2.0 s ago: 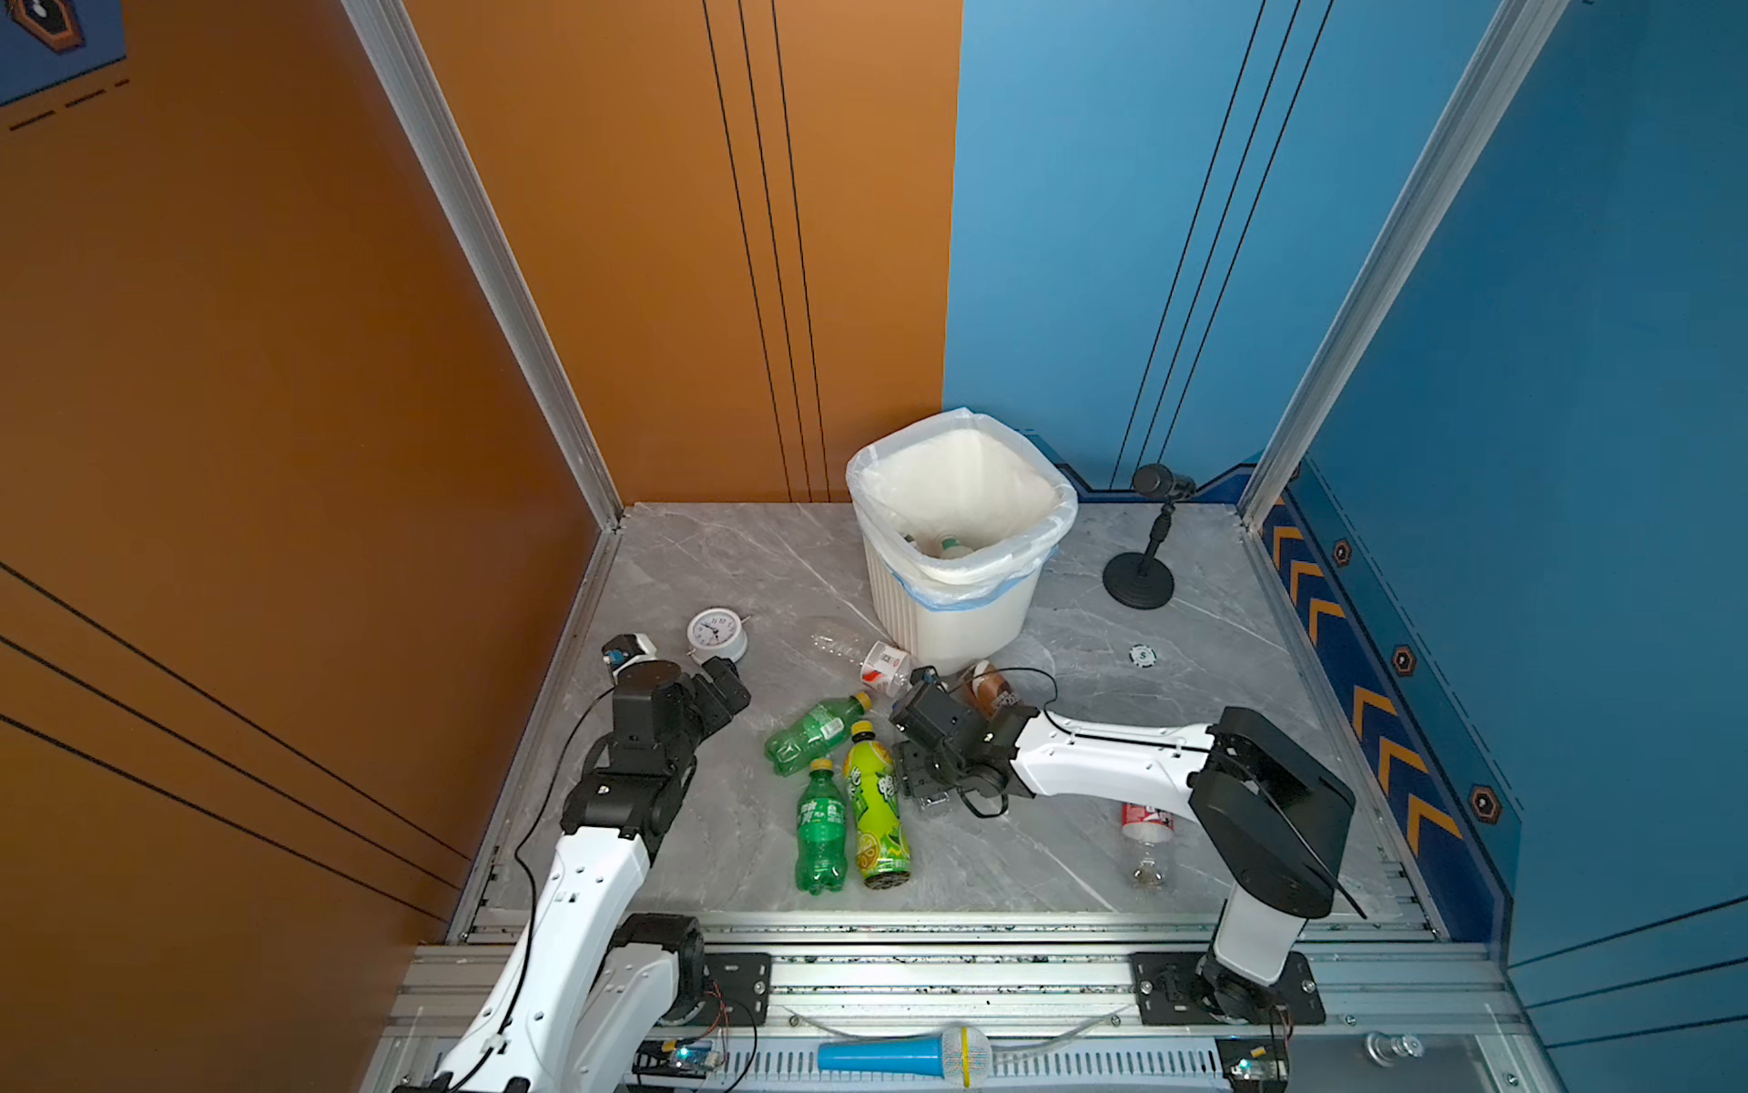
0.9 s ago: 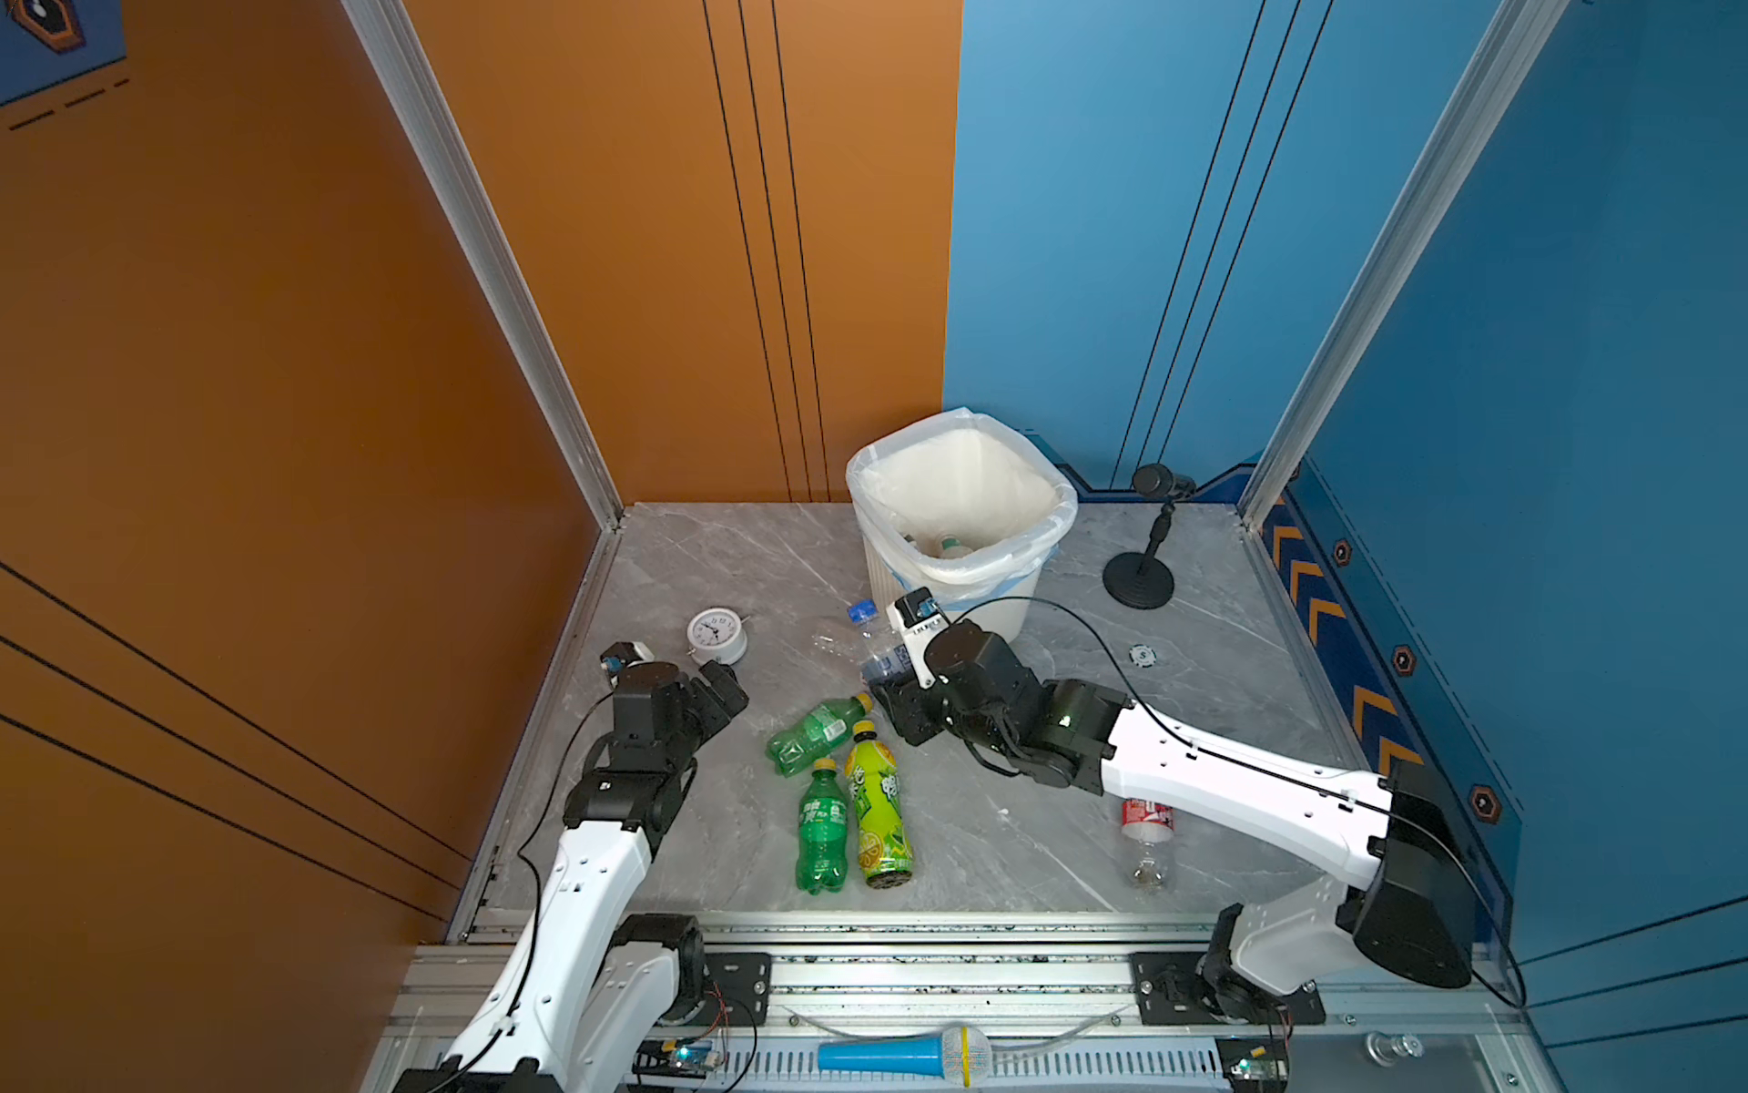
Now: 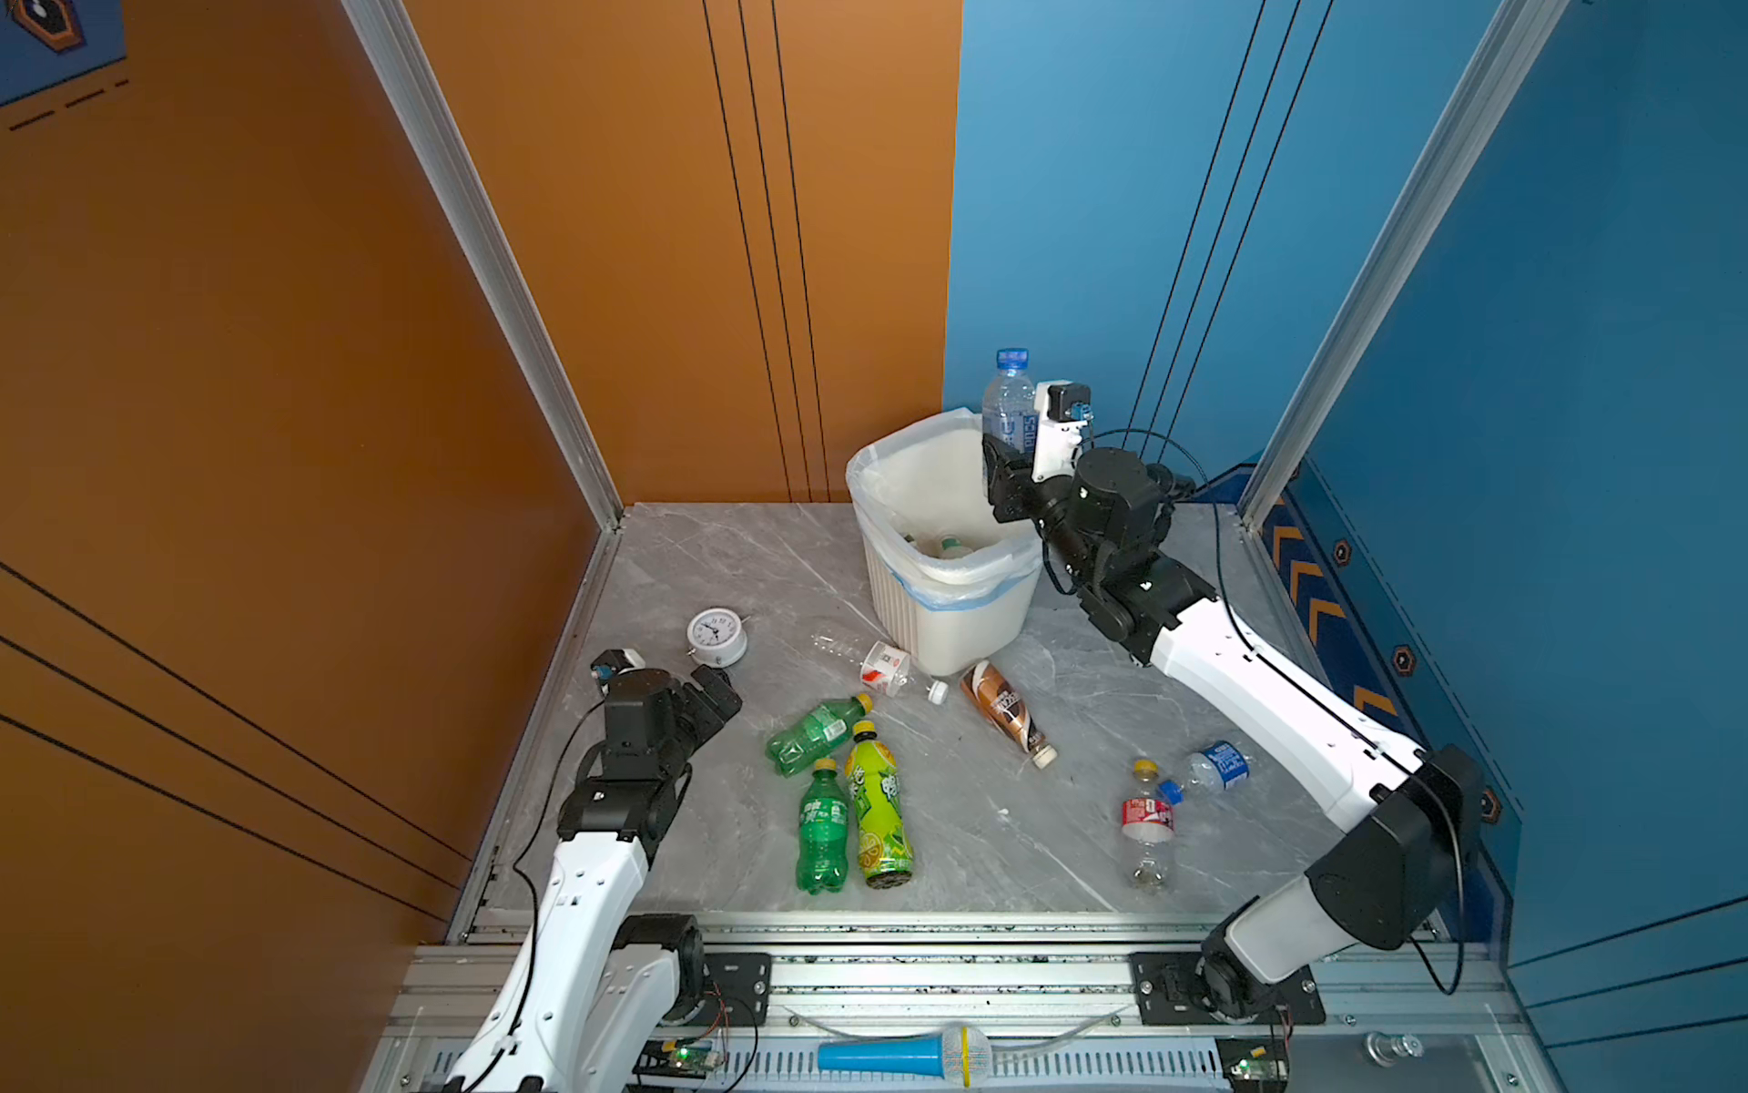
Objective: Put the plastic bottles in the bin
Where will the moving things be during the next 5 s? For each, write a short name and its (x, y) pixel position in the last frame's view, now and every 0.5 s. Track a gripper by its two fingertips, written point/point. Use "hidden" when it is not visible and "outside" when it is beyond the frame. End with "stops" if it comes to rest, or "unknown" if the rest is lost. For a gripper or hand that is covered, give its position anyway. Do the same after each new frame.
clear water bottle with blue cap: (1011, 437) (985, 506) (972, 536) (970, 538) (970, 538) (970, 538) (970, 538) (970, 538) (970, 538) hidden (970, 538)
yellow-green drink bottle: (877, 809) (877, 809) (877, 809) (877, 809) (877, 809) (877, 809) (893, 807) (899, 801) (893, 738) (888, 587) (946, 480)
robot's right gripper: (986, 437)/(1026, 432) (982, 442)/(1054, 436) (1042, 509)/(1117, 508) (1004, 642)/(1073, 640) (917, 741)/(985, 725) (860, 784)/(922, 758) (867, 806)/(916, 782) (874, 797)/(911, 778) (864, 736)/(900, 713) (857, 581)/(896, 560) (944, 418)/(987, 415)

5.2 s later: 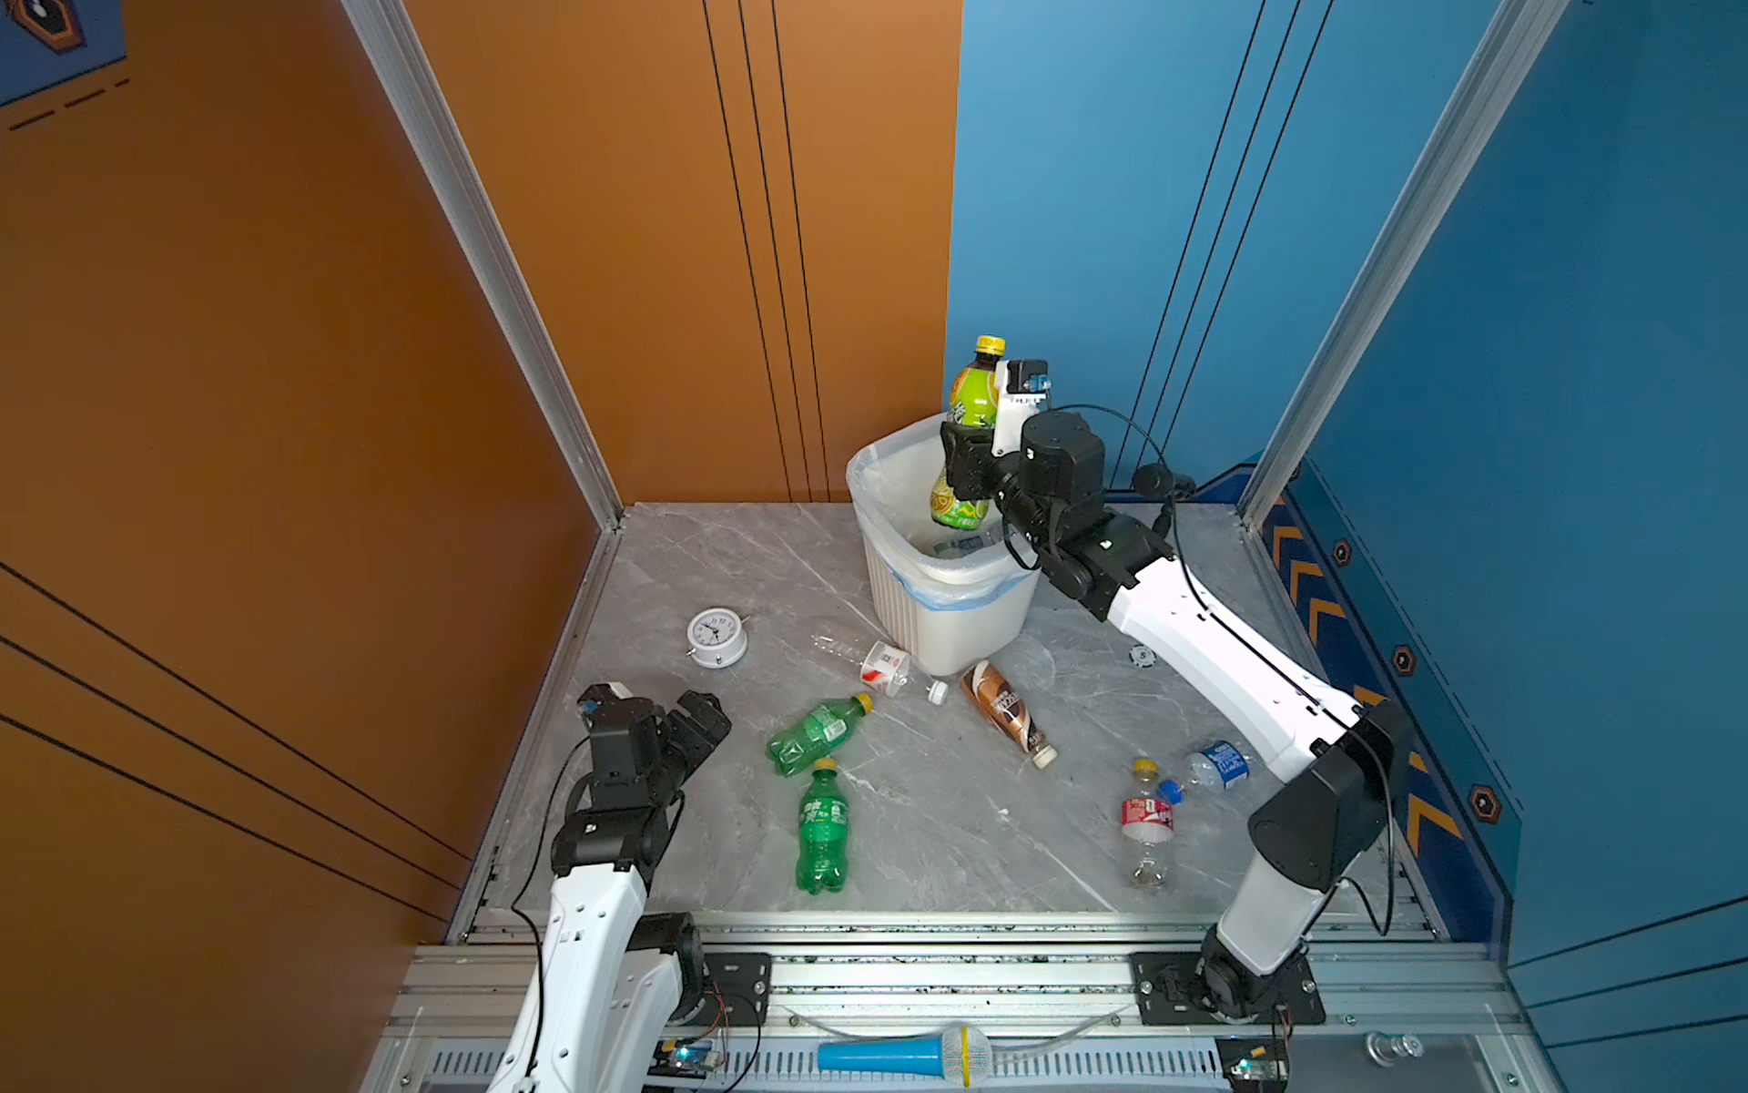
yellow-green drink bottle: (970, 437) (937, 506) (937, 506) (937, 506) (937, 506) (937, 506) (938, 509) (943, 528) stops
green soda bottle: (822, 831) (822, 831) (822, 831) (822, 831) (822, 831) (823, 827) (827, 793) (837, 646) (867, 506) (901, 465) (913, 506)
robot's left gripper: (669, 749)/(714, 699) (670, 748)/(715, 698) (686, 745)/(730, 697) (746, 797)/(805, 763) (787, 833)/(855, 812) (803, 837)/(854, 824) (820, 813)/(859, 804) (826, 663)/(865, 659) (864, 484)/(903, 485) (887, 433)/(923, 432) (853, 450)/(917, 445)
robot's right gripper: (946, 425)/(986, 424) (937, 430)/(1009, 431) (1050, 525)/(1123, 533) (1053, 564)/(1122, 579) (1049, 566)/(1117, 581) (1058, 565)/(1125, 581) (1061, 572)/(1128, 589) (1063, 572)/(1129, 590) (1080, 570)/(1146, 590) (1094, 571)/(1161, 593) (1097, 571)/(1164, 593)

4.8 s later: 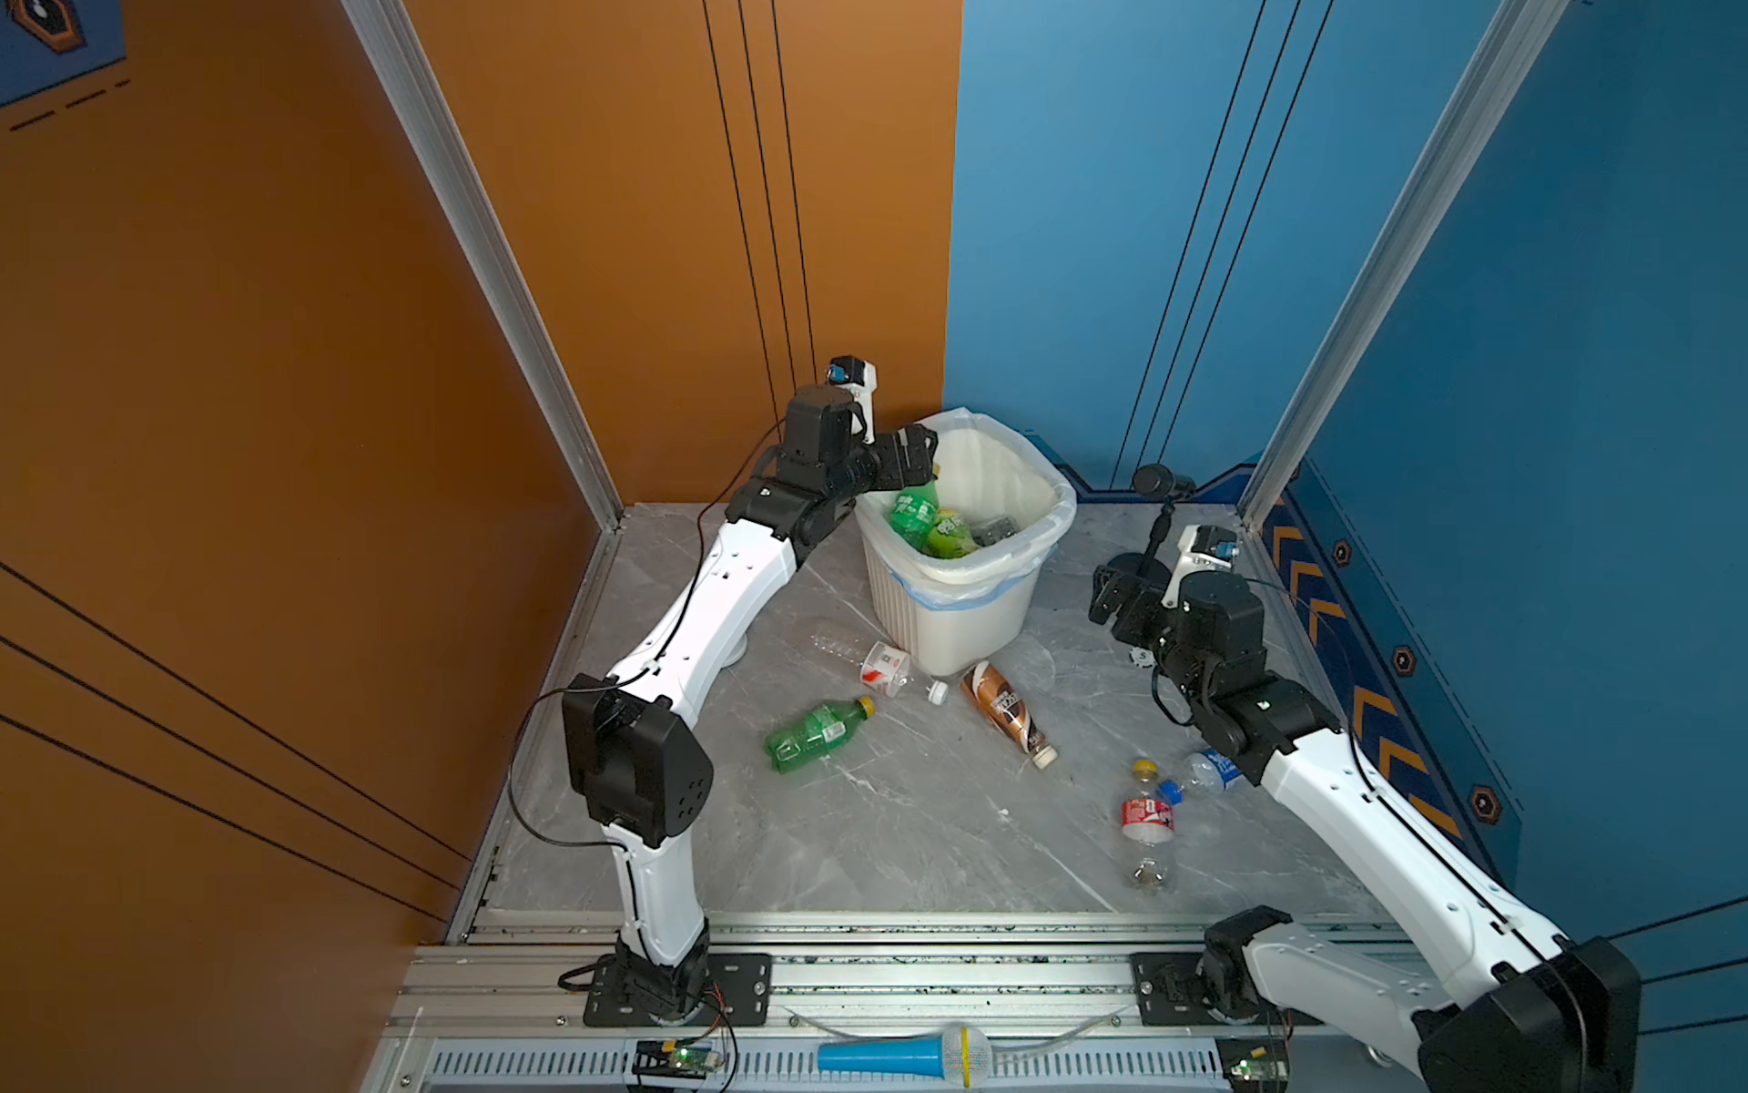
brown coffee bottle: (1008, 710) (1008, 710) (1008, 710) (1008, 710) (1006, 710) (1011, 705) (1042, 688) (1061, 587) (1020, 475) (996, 491) (994, 498)
robot's left gripper: (872, 440)/(935, 435) (791, 534)/(857, 527) (757, 640)/(820, 624) (753, 646)/(815, 628) (739, 654)/(801, 633) (729, 663)/(790, 638) (732, 665)/(791, 638) (728, 676)/(786, 648) (711, 689)/(768, 657) (701, 700)/(759, 667) (710, 703)/(767, 671)
robot's right gripper: (1099, 571)/(1166, 593) (1085, 583)/(1150, 603) (1055, 604)/(1120, 619) (989, 685)/(1053, 684) (975, 722)/(1028, 714) (980, 717)/(1014, 710) (1019, 703)/(1054, 699) (1050, 608)/(1089, 605) (988, 459)/(1027, 454) (963, 448)/(1018, 439) (1030, 499)/(1102, 494)

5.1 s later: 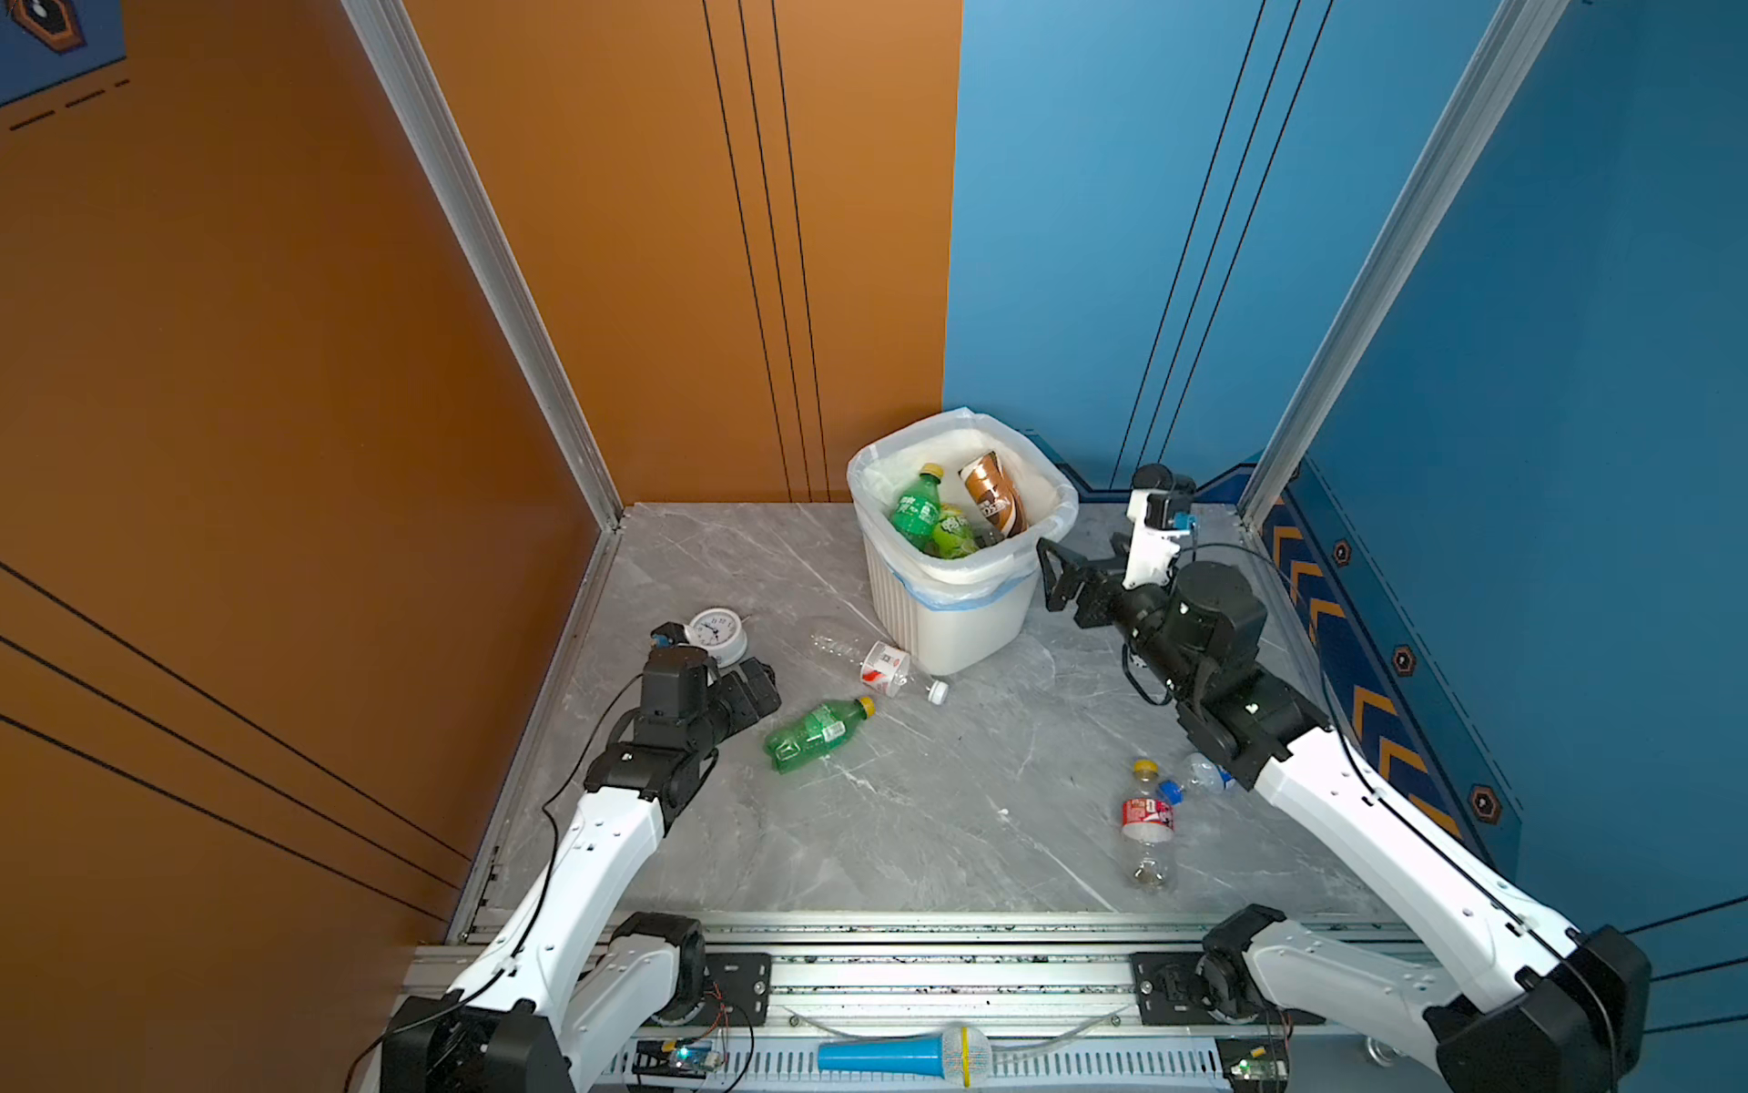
green soda bottle: (817, 732) (817, 732) (817, 732) (819, 739) (821, 727) (817, 671) (833, 580) (905, 465) (932, 513) stops
robot's left gripper: (714, 702)/(771, 671) (752, 708)/(813, 692) (783, 709)/(847, 724) (797, 743)/(844, 758) (809, 740)/(846, 751) (799, 683)/(836, 687) (821, 582)/(859, 585) (908, 461)/(943, 463) (899, 471)/(963, 470) (772, 592)/(838, 583) (720, 668)/(784, 646)
robot's right gripper: (1040, 543)/(1109, 539) (1035, 588)/(1101, 588) (1036, 583)/(1102, 583) (1038, 582)/(1105, 582) (1041, 580)/(1107, 582) (1042, 578)/(1108, 581) (1051, 578)/(1118, 581) (1073, 594)/(1140, 602) (1083, 592)/(1150, 603) (1066, 602)/(1132, 611) (985, 610)/(1052, 600)

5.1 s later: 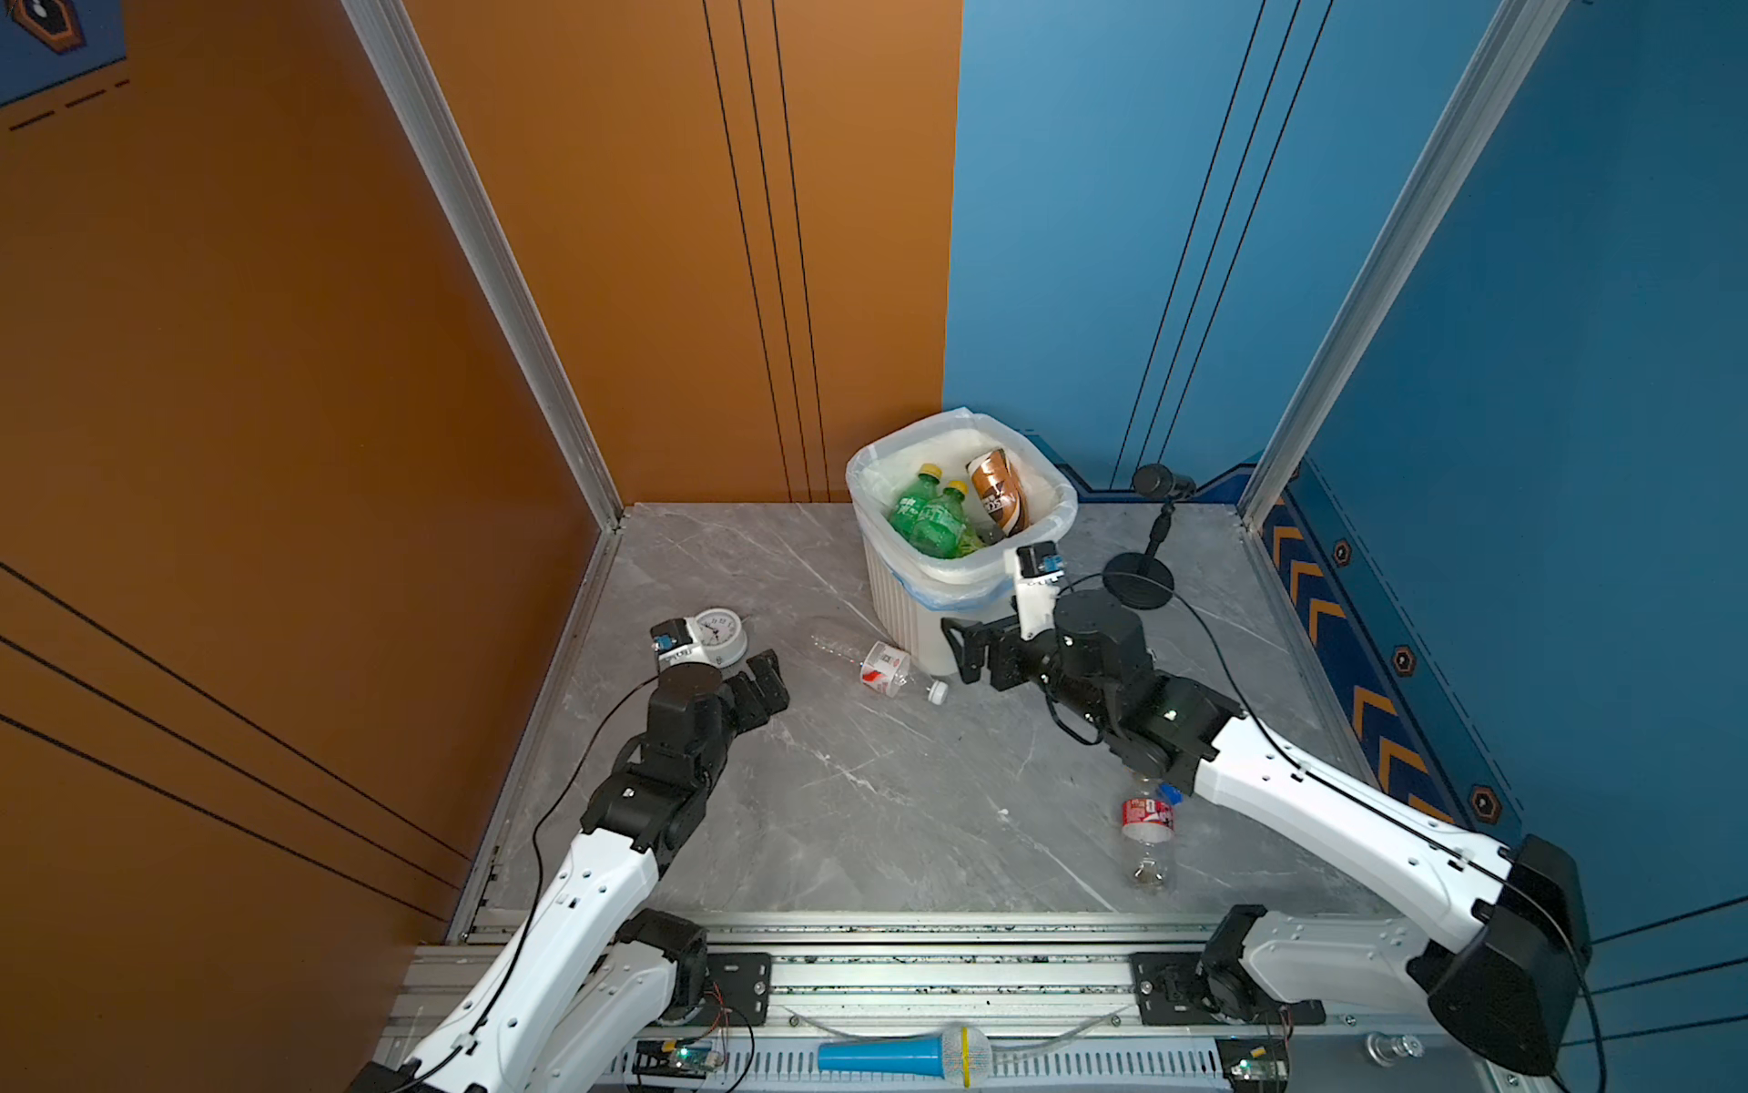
clear bottle with white cap: (877, 664) (875, 666) (873, 668) (869, 671) (856, 677) (849, 680) (877, 539) (919, 450) (942, 440) (956, 475) (967, 484)
robot's left gripper: (710, 680)/(773, 655) (663, 710)/(720, 671) (650, 721)/(707, 679) (649, 728)/(704, 685) (648, 733)/(701, 688) (650, 736)/(701, 691) (654, 737)/(703, 690) (655, 736)/(703, 689) (658, 739)/(706, 692) (668, 730)/(714, 685) (759, 706)/(812, 677)
robot's right gripper: (945, 623)/(1012, 603) (829, 695)/(886, 648) (828, 695)/(876, 647) (837, 684)/(883, 641) (831, 695)/(874, 660) (830, 693)/(862, 669) (839, 560)/(880, 535) (893, 455)/(936, 436) (916, 457)/(953, 427) (955, 475)/(1021, 438) (1077, 578)/(1150, 578)

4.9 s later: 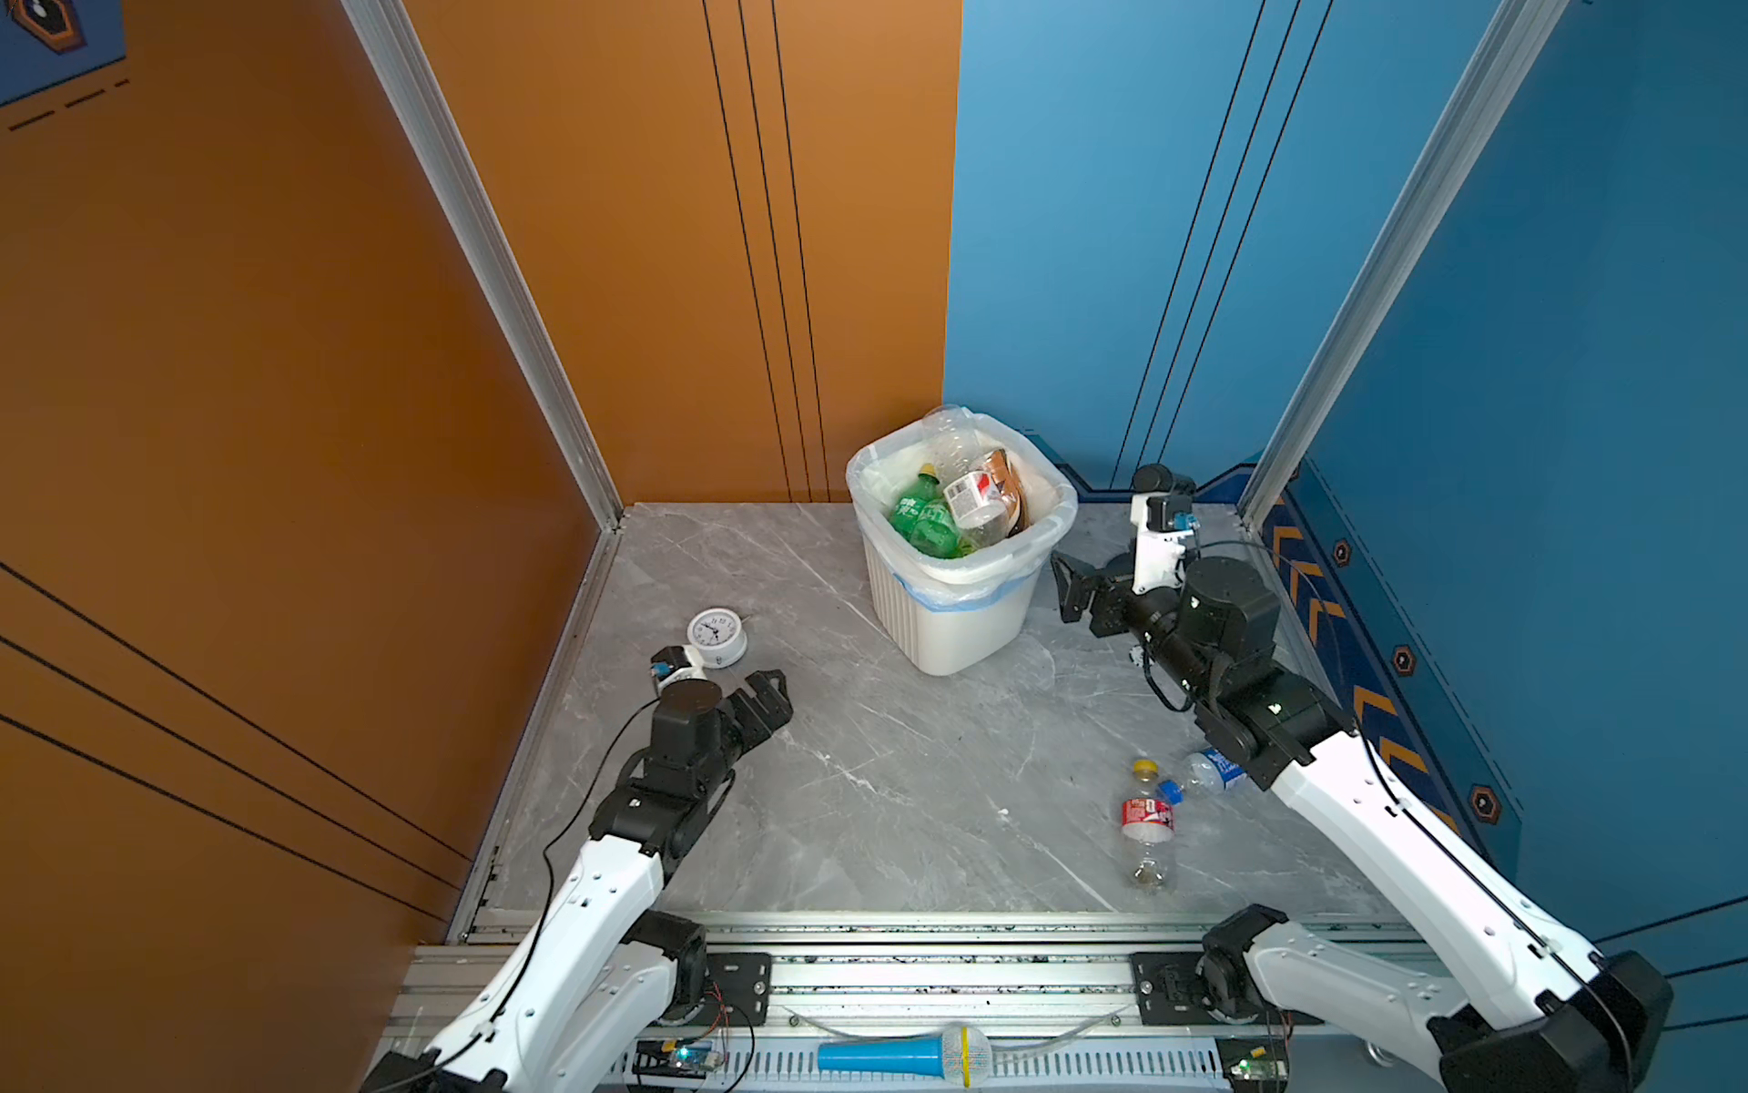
red-label bottle with yellow cap: (1147, 825) (1147, 825) hidden hidden hidden hidden (1112, 795) (1032, 623) (921, 498) (915, 478) hidden
robot's left gripper: (730, 709)/(782, 675) (892, 716)/(954, 702) (1025, 747)/(1094, 741) (1088, 824)/(1164, 834) (1109, 846)/(1183, 858) (1124, 853)/(1175, 858) (1093, 829)/(1136, 832) (1010, 640)/(1055, 649) (902, 506)/(946, 505) (887, 491)/(950, 476) (846, 475)/(913, 463)
robot's right gripper: (1055, 554)/(1129, 544) (1178, 612)/(1247, 646) (1223, 653)/(1283, 702) (1226, 658)/(1284, 707) (1224, 661)/(1281, 709) (1223, 663)/(1280, 711) (1221, 663)/(1277, 710) (1193, 653)/(1249, 696) (1159, 642)/(1219, 678) (1161, 636)/(1221, 672) (1171, 644)/(1231, 683)

